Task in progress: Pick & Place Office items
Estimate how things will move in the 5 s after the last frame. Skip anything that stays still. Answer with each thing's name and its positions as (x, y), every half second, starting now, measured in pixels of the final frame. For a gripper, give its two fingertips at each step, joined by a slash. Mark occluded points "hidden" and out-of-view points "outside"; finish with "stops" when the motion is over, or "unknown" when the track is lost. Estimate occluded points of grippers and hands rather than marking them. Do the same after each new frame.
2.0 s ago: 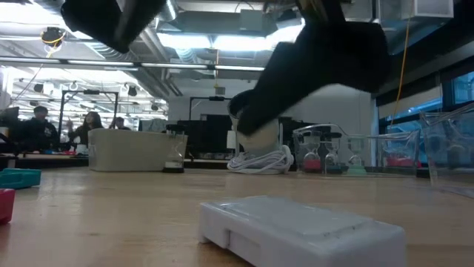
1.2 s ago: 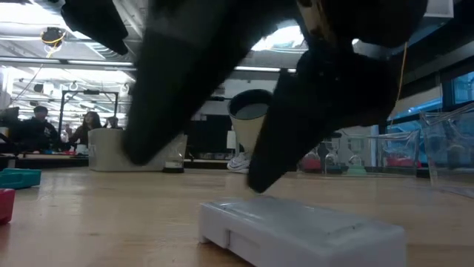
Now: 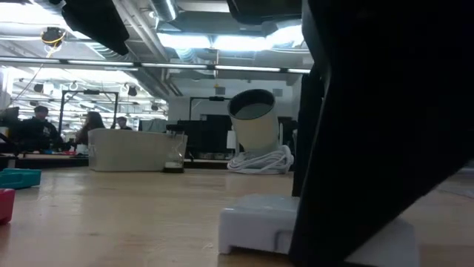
white plastic case: (318, 233) (375, 98) (410, 17) hidden hidden hidden hidden hidden hidden hidden hidden
robot's left gripper: (126, 53)/(127, 40) (133, 49)/(135, 38) (140, 46)/(146, 37) (147, 55)/(157, 47) (145, 60)/(154, 52) (146, 59)/(157, 49) (146, 59)/(157, 49) (115, 70)/(116, 50) (16, 143)/(31, 137) (16, 148)/(33, 144) (14, 135)/(29, 124)
robot's right gripper: (310, 248)/(309, 224) (349, 65)/(348, 79) (423, 0)/(420, 10) outside outside outside outside outside (437, 28)/(436, 35) (436, 28)/(435, 35) (430, 29)/(429, 35)

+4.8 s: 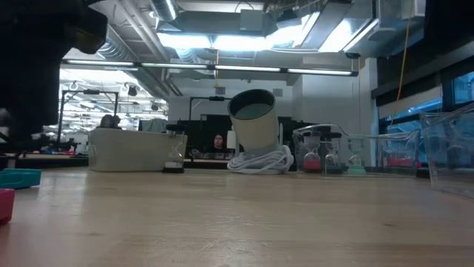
teal plastic case: (18, 178) (18, 178) (19, 175) (22, 176) (27, 172) hidden hidden hidden hidden hidden hidden
robot's left gripper: (38, 133)/(53, 126) outside/(24, 137) outside outside (63, 137)/(66, 135) outside outside outside outside outside outside
robot's right gripper: (430, 28)/(429, 35) (420, 28)/(419, 33) (417, 28)/(416, 33) (415, 27)/(413, 32) (406, 20)/(402, 29) outside outside outside outside outside outside

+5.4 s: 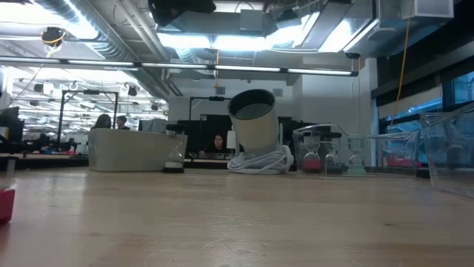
red plastic case: (5, 206) (5, 206) (5, 206) (5, 206) (5, 206) (5, 206) (11, 206) (13, 207) (11, 205) (126, 83) hidden
robot's left gripper: (212, 8)/outside outside outside outside outside outside outside (43, 187)/outside (33, 223)/outside (125, 108)/(71, 112) outside

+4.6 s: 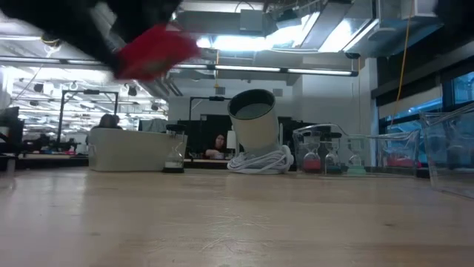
red plastic case: (156, 53) hidden hidden hidden hidden hidden (289, 10) hidden hidden hidden hidden
robot's left gripper: (160, 73)/(122, 74) outside outside outside outside outside outside outside outside (222, 7)/outside (220, 10)/outside

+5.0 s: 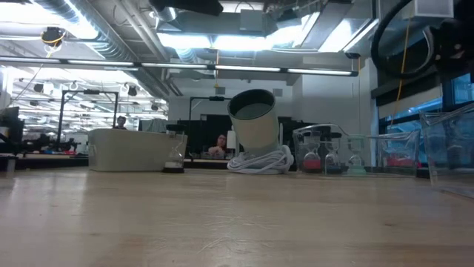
robot's left gripper: (220, 10)/outside (202, 30)/(199, 0) (72, 95)/(46, 73) (7, 84)/outside (26, 42)/(21, 36) outside outside outside outside outside outside
robot's right gripper: outside outside outside outside/(429, 21) outside/(438, 22) (415, 0)/(426, 24) outside/(417, 23) outside/(417, 22) outside/(411, 23) outside/(409, 21) outside/(409, 20)

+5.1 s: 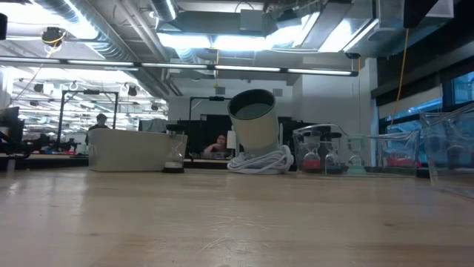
robot's right gripper: outside/(409, 20) outside/(401, 20) outside outside outside outside outside outside outside outside outside

